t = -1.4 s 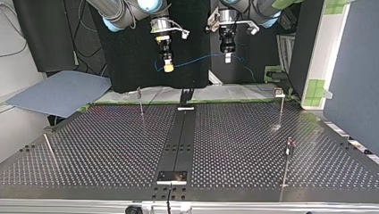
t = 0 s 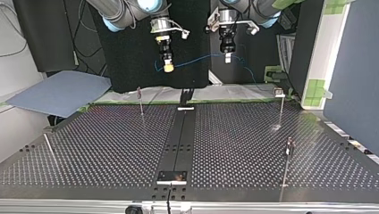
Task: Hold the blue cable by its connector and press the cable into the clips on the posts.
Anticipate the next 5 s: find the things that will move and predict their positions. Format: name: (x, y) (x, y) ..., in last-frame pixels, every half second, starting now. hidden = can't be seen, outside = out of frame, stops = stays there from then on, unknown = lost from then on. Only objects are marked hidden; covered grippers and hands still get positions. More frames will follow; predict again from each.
robot's left gripper: (228, 62) (228, 62) (228, 62) (228, 62) (228, 62) (228, 62) (228, 62) (228, 62) (228, 62) (226, 55) (225, 51)
robot's right gripper: (169, 68) (169, 68) (169, 68) (169, 68) (169, 68) (169, 68) (169, 68) (169, 68) (169, 68) (177, 64) (189, 47)

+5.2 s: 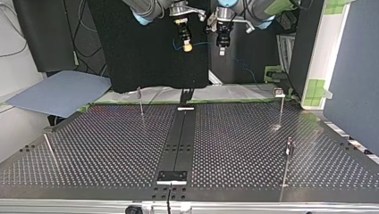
blue cable: (225, 52) (227, 62) (227, 73) (224, 84) (229, 95) (237, 101) (245, 108) (251, 117) (254, 122) (256, 126) (255, 131)
robot's left gripper: (222, 54) (223, 64) (224, 79) (233, 90) (243, 107) (263, 114) (281, 116) (293, 130) (309, 139) (315, 151) (316, 156)
robot's right gripper: (188, 47) (190, 57) (192, 75) (189, 94) (183, 105) (185, 110) (196, 115) (202, 128) (208, 126) (207, 126) (200, 129)

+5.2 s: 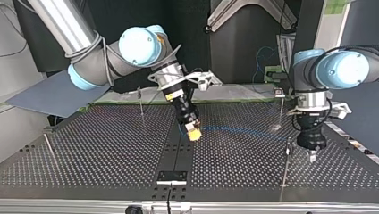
blue cable: (255, 132) (254, 142) (254, 142) (254, 144) stops
robot's left gripper: (313, 160) (319, 169) (316, 176) (312, 175) (309, 170) (311, 161) (299, 144) (302, 134) (299, 126) (288, 123) (296, 131)
robot's right gripper: (197, 131) (187, 142) (189, 151) (191, 156) stops

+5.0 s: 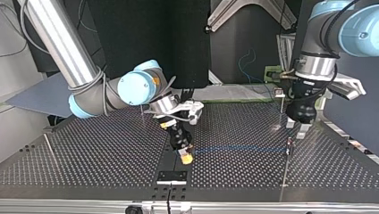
robot's left gripper: (296, 131) (291, 131) (293, 131) (297, 130) (298, 130) (286, 132) (274, 141) (252, 145) (253, 148) (270, 154) (273, 156)

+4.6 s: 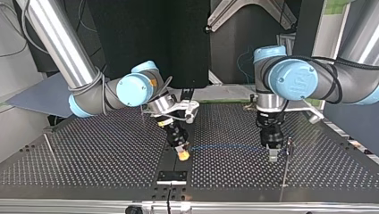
blue cable: (255, 148) (255, 148) (255, 148) (255, 143) (255, 135) (256, 127) (252, 118) (248, 116) (246, 113) (244, 112) (243, 112)
robot's left gripper: (273, 155) (270, 157) (271, 158) (267, 159) (257, 148) (235, 127) (219, 105) (213, 102) (210, 99) (203, 91) (195, 87)
robot's right gripper: (186, 151) (186, 151) (186, 151) (186, 151) (182, 141) (177, 132) (175, 123) (167, 112) (164, 94) (156, 85) (150, 70)

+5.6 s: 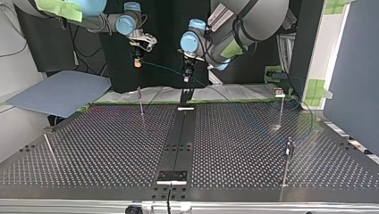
blue cable: (241, 111) (236, 111) (236, 110) (236, 109) (234, 109) (233, 109) (232, 109) (231, 110) (231, 109) (230, 110) (229, 113)
robot's left gripper: (187, 81) (178, 78) (171, 80) (166, 79) (157, 84) (155, 83) (151, 86) (149, 89) (149, 91) (152, 93) (152, 96)
robot's right gripper: (139, 62) (128, 74) (124, 80) (116, 84) (109, 87) (105, 89) (103, 90) (103, 90) (101, 91) stops

